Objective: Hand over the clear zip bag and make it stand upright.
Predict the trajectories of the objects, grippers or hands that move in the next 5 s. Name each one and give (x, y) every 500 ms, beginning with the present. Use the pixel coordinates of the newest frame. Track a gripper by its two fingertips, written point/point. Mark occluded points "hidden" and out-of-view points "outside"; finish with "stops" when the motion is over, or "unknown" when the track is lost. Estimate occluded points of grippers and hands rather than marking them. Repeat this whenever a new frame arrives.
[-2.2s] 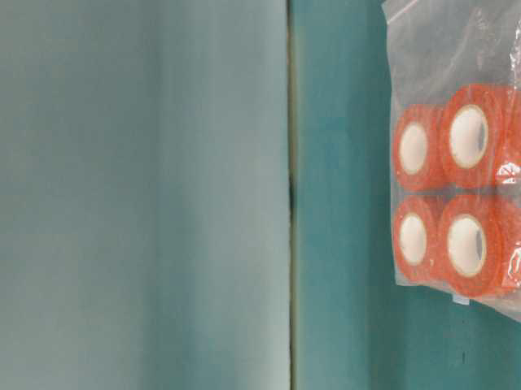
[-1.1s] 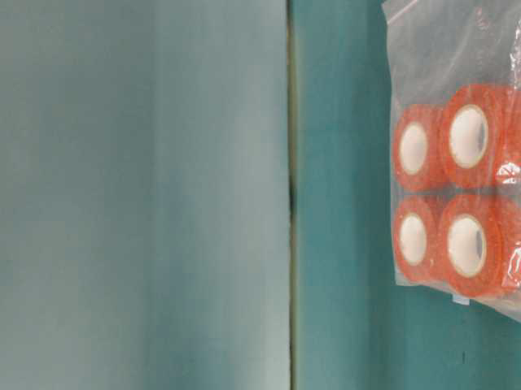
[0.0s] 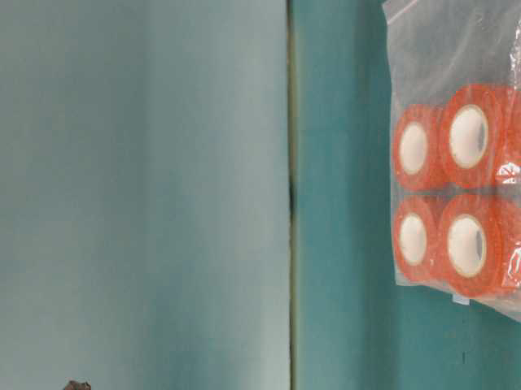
clear zip bag with red tape rolls: (462, 148) (462, 148) (462, 148) (462, 148) (460, 146) (443, 138) (375, 110) (308, 82) (282, 113) (268, 142) (282, 149)
left gripper: outside (434, 17)/(444, 0) (419, 50)/(448, 4) (443, 27)/(442, 23) (424, 40)/(422, 36) (388, 53)/(385, 50) (295, 68)/(292, 67) (203, 84)/(200, 84) (176, 110)/(173, 110) (166, 137)/(164, 137) (176, 139)/(174, 142)
right gripper: (86, 384)/(73, 383) (87, 384)/(74, 383) (88, 384)/(75, 383) (88, 384)/(75, 383) (87, 380)/(74, 378) (88, 376)/(75, 374) (95, 377)/(82, 374) (102, 378)/(90, 374) (122, 386)/(115, 384) (130, 388)/(121, 386) (128, 388)/(119, 385)

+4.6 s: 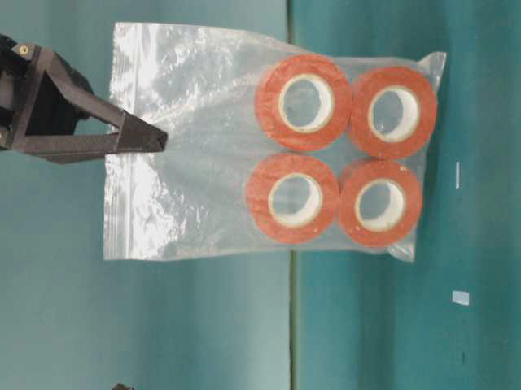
clear zip bag with red tape rolls: (265, 146) (286, 150) (283, 163) (282, 174) (286, 176) (290, 176) stops
left gripper: (165, 141)/(163, 142) (179, 139)/(177, 142) (181, 153)/(178, 155) (183, 165)/(181, 166) (189, 168)/(186, 169) (199, 171)/(196, 171) (199, 171)/(197, 171) (200, 171)/(197, 171) (203, 172)/(200, 172) (207, 173)/(204, 173) (199, 174)/(195, 175)
right gripper: (130, 388)/(121, 385) (128, 388)/(118, 385) (126, 388)/(116, 385) (125, 388)/(116, 385) (148, 386)/(141, 383) (258, 365)/(244, 358) (363, 306)/(338, 304) (401, 233)/(374, 253) (407, 198)/(383, 224) (404, 187)/(387, 203) (402, 180)/(390, 190)

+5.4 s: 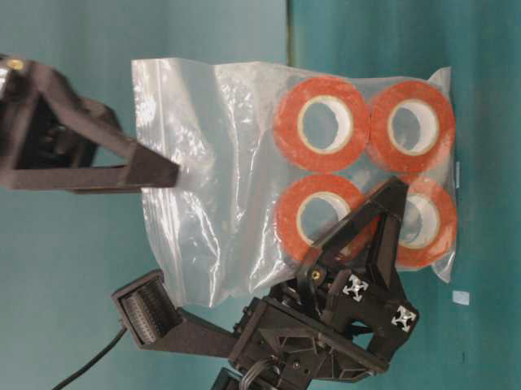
left gripper: (177, 175)/(173, 179) (102, 144)/(97, 144) (62, 80)/(55, 80) outside outside outside outside outside outside outside outside

